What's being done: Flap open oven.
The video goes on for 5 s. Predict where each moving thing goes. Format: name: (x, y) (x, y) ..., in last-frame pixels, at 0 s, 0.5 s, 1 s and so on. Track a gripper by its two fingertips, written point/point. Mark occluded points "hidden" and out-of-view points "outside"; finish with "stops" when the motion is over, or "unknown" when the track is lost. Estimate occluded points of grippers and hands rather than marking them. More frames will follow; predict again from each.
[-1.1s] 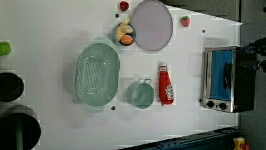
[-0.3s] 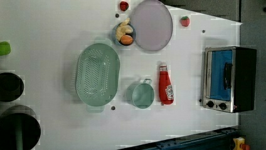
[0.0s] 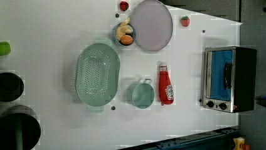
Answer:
blue oven door with black handle: (221, 75) (221, 75) (221, 75) (221, 75) (221, 75) (220, 75) (219, 75) (212, 75) (201, 75) (197, 74) (197, 74)
robot gripper: (263, 96)/(263, 98) (249, 87)/(249, 89) (246, 78)/(246, 80) (235, 75)/(235, 78) (229, 75)/(229, 77) (227, 76)/(227, 78) (222, 76)/(222, 78) (208, 75)/(208, 77) (191, 76)/(191, 79) (187, 75)/(187, 78) (201, 67)/(201, 69)

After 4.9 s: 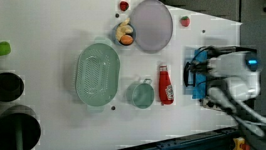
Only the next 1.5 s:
robot gripper: (190, 67)/(190, 69) (237, 67)/(237, 69) (260, 70)/(260, 73) (255, 72)/(255, 74)

